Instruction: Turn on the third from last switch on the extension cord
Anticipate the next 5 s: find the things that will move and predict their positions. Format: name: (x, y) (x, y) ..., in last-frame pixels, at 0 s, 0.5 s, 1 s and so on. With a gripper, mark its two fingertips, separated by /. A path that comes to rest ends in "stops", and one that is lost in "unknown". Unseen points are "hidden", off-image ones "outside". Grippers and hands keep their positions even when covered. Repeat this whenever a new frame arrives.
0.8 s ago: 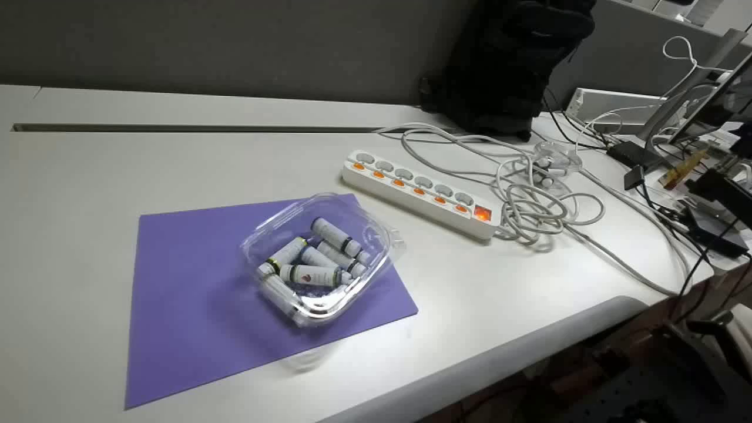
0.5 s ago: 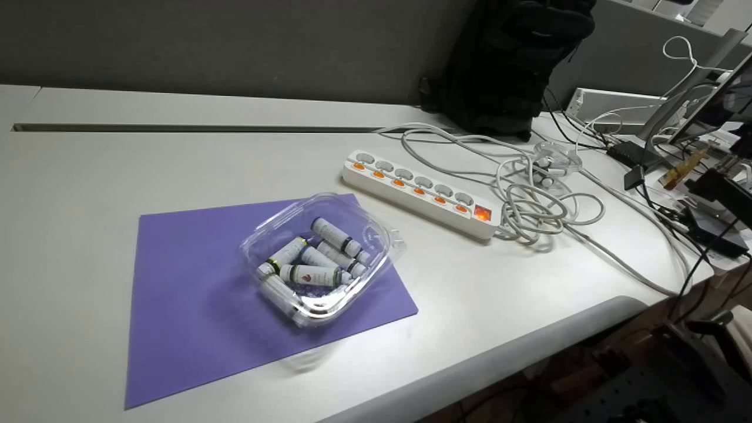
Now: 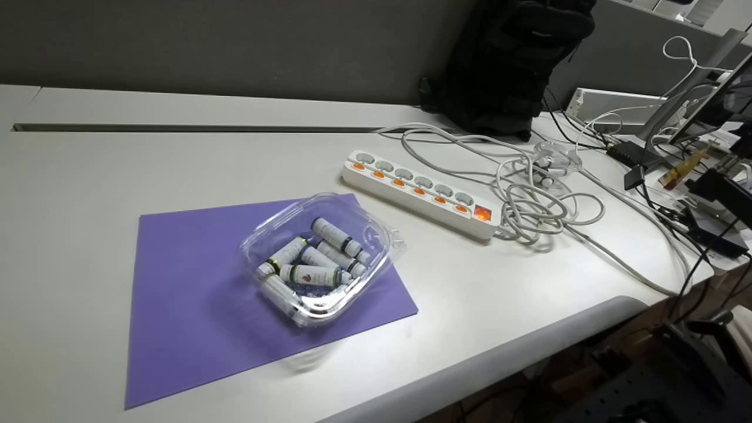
black two-finger robot gripper: outside outside (569, 33)/(631, 49) (511, 75)/(545, 86) (472, 115)/(481, 119) (462, 126)/(468, 129) (454, 142)/(459, 144) (445, 157)/(451, 160) (438, 177)/(444, 179) (435, 191)/(441, 193) (435, 194)/(441, 197)

